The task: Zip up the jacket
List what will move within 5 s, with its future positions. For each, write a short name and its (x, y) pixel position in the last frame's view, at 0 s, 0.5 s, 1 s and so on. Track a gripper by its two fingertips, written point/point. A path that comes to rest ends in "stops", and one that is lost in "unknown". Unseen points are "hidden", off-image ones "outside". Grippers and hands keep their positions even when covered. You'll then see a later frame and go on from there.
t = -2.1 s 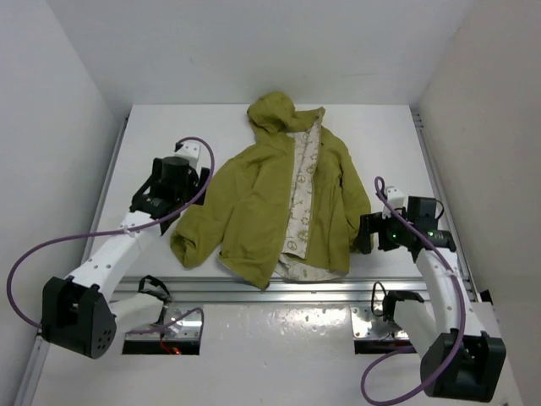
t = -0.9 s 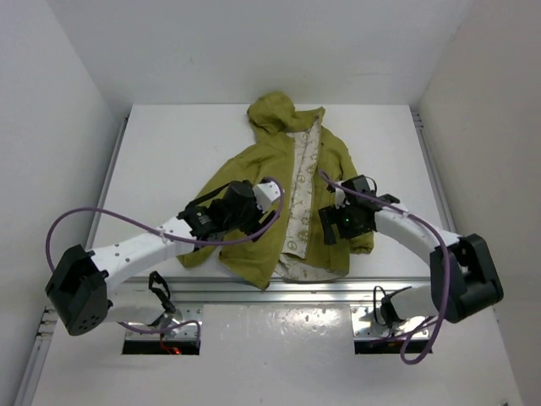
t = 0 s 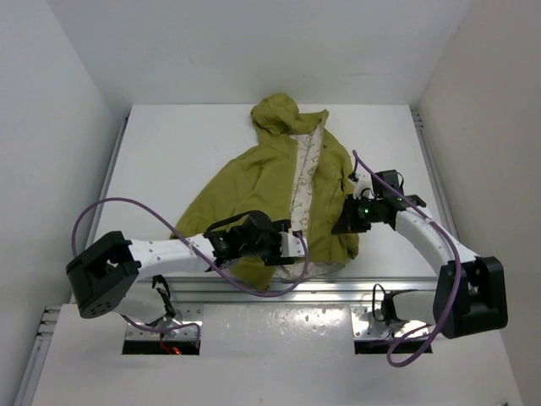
robot's left gripper: (289, 233)/(290, 254) (300, 249)/(298, 269) (298, 240)/(300, 256) (298, 225)/(298, 226) (298, 210)/(298, 211) (299, 194)/(299, 194) (299, 204)/(299, 204) (285, 235)/(300, 256) (251, 246)/(250, 270) (253, 271)/(253, 275) (255, 241)/(255, 241)
robot's right gripper: (333, 231)/(333, 231) (332, 229)/(332, 229) (330, 229)/(330, 229) (335, 232)/(336, 232) (339, 195)/(350, 205) (304, 194)/(309, 208) (320, 192)/(325, 203) (334, 202)/(344, 208) (317, 219)/(328, 221) (315, 221)/(326, 222) (312, 215)/(323, 217)

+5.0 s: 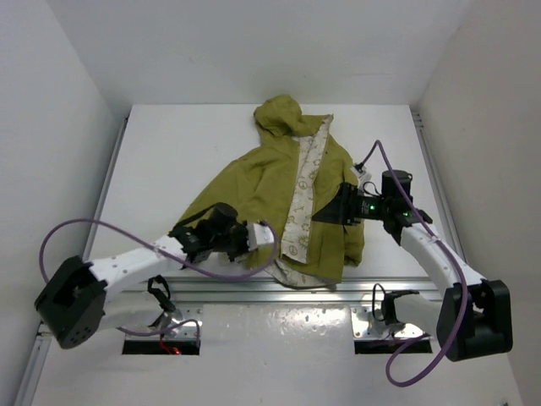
robot's left gripper: (255, 247)/(255, 247) (274, 204)/(274, 204) (277, 208)/(277, 208) (277, 203)/(277, 203) (277, 202)/(277, 202) (278, 202)/(278, 202) (265, 194)/(276, 220) (271, 207)/(278, 223) (279, 211)/(282, 218) (276, 205)/(283, 217) (279, 213)/(279, 213)
robot's right gripper: (313, 217)/(323, 219) (299, 204)/(305, 205) (290, 203)/(293, 203) (287, 209)/(290, 210) (286, 207)/(289, 209) (279, 202)/(279, 202) (283, 197)/(283, 197) stops

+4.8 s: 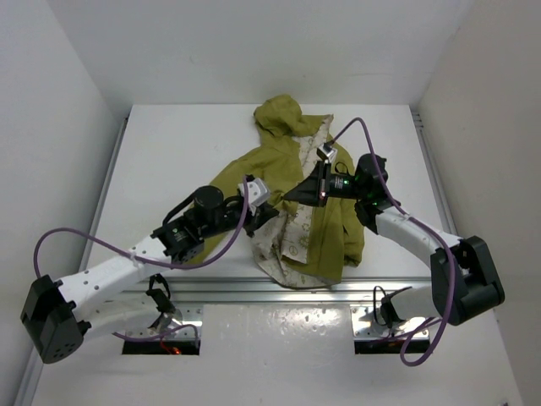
robot's left gripper: (279, 211)/(279, 211) (277, 226)/(277, 226) (257, 188)/(274, 214) (273, 198)/(285, 215) (276, 197)/(288, 210) (281, 197)/(292, 210) (285, 198)/(291, 206) (288, 202)/(291, 205) (289, 202)/(292, 205) (291, 202)/(291, 202) (274, 204)/(274, 204)
robot's right gripper: (284, 196)/(284, 197) (287, 193)/(287, 193) (286, 192)/(286, 192) (284, 190)/(283, 190) (281, 189)/(281, 189) (280, 189)/(280, 189) (280, 188)/(280, 188) (279, 186)/(279, 186) (278, 187)/(278, 187) (278, 187)/(278, 187) (300, 170)/(300, 177)

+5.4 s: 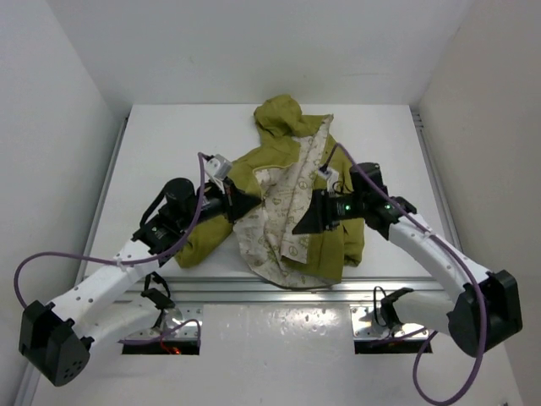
robot's left gripper: (260, 199)/(260, 199) (247, 191)/(247, 191) (244, 191)/(244, 191) (244, 191)/(244, 191) (243, 191)/(243, 191) (243, 190)/(243, 190) (240, 188)/(240, 188) stops
robot's right gripper: (294, 230)/(301, 228) (301, 267)/(314, 276) (298, 250)/(309, 261) (305, 239)/(306, 240) (352, 191)/(352, 191) (404, 190)/(405, 190) (377, 182)/(377, 181) (320, 243)/(321, 241) (323, 248)/(335, 232) (312, 239)/(328, 222) (330, 256)/(340, 242)

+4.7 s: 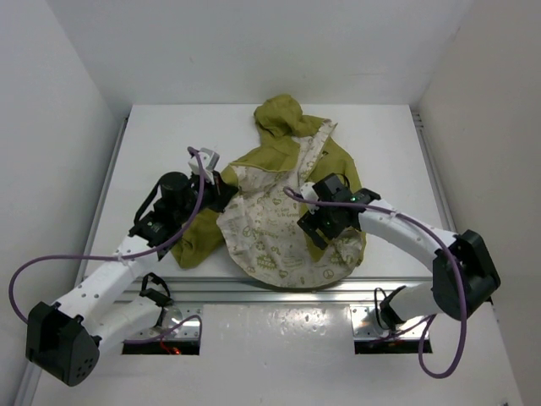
robot's right gripper: (317, 243)/(332, 226) (338, 251)/(340, 248) (347, 226)/(349, 224) (350, 234)/(350, 233) (361, 254)/(369, 245) (348, 245)/(361, 236) (334, 258)/(354, 242) (337, 258)/(359, 239) (332, 260)/(354, 242) (331, 263)/(352, 243) (328, 268)/(348, 249)

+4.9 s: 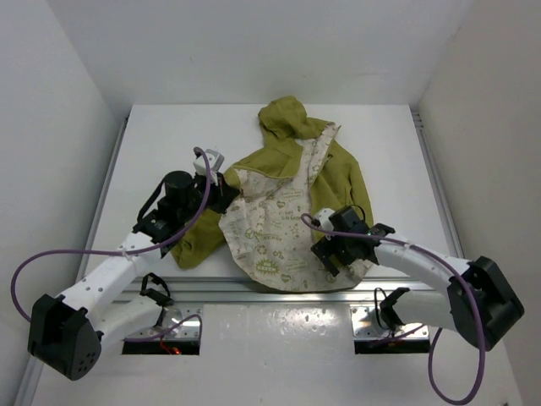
olive green hooded jacket: (285, 203) (283, 201) (282, 198) (281, 193) (285, 187) (288, 193) (287, 208) stops
robot's left gripper: (239, 190)/(239, 190) (239, 190)/(239, 190) (239, 193)/(239, 193) (221, 203)/(221, 203) (188, 201)/(188, 201) (180, 199)/(180, 199) (198, 197)/(198, 197) (249, 182)/(249, 182) (265, 183)/(265, 183) (270, 197)/(270, 197) (273, 197)/(273, 197)
robot's right gripper: (328, 268)/(349, 248) (334, 258)/(337, 255) (335, 246)/(336, 245) (350, 220)/(352, 220) (363, 216)/(365, 216) (374, 207)/(376, 209) (364, 211)/(364, 211) (319, 212)/(319, 212) (303, 193)/(304, 193) (303, 178)/(303, 178) (295, 179)/(295, 179)

